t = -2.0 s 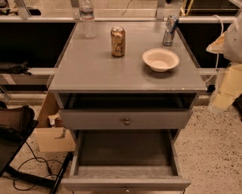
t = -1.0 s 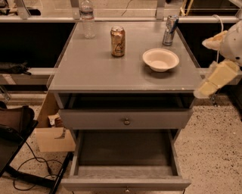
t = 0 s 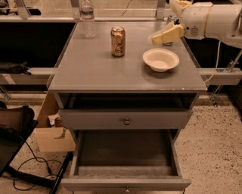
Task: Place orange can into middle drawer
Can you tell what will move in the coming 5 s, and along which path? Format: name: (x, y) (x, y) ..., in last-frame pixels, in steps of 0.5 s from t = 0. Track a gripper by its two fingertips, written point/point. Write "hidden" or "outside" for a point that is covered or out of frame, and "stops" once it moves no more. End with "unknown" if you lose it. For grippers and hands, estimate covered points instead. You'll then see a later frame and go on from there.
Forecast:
orange can: (118, 42) (118, 42) (118, 42) (118, 42) (118, 42) (118, 42) (116, 41) (118, 37) (122, 32) (127, 26) (132, 20)
robot gripper: (149, 40)/(168, 0) (144, 42)/(164, 6) (133, 46)/(156, 20) (122, 47)/(146, 28) (112, 47)/(135, 28) (109, 45)/(129, 29) (107, 42)/(116, 33) (109, 39)/(117, 29) (112, 34)/(121, 23) (115, 29)/(126, 15) (119, 24)/(130, 8)

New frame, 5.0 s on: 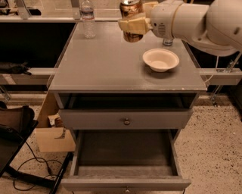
orange can: (132, 20) (151, 66) (171, 113) (169, 122) (167, 132) (159, 138) (140, 138) (124, 145) (114, 151) (111, 151) (110, 151)
robot gripper: (119, 24)/(130, 8) (139, 71)/(149, 55) (159, 118)/(168, 102) (158, 127)/(166, 112) (157, 137)/(164, 122) (150, 143)/(157, 129) (132, 144)/(138, 130) (118, 153)/(121, 137) (109, 159)/(110, 143) (106, 159)/(108, 143) (105, 158)/(107, 143)

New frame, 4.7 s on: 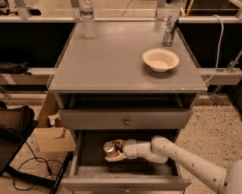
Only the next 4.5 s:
robot gripper: (105, 158)/(107, 143) (105, 158)/(107, 143) (105, 158)/(108, 141) (104, 158)/(109, 138) (106, 162)/(111, 135) (107, 167)/(112, 132) (110, 172)/(116, 135) (116, 179)/(123, 137) (125, 185)/(133, 138) (134, 190)/(142, 138)

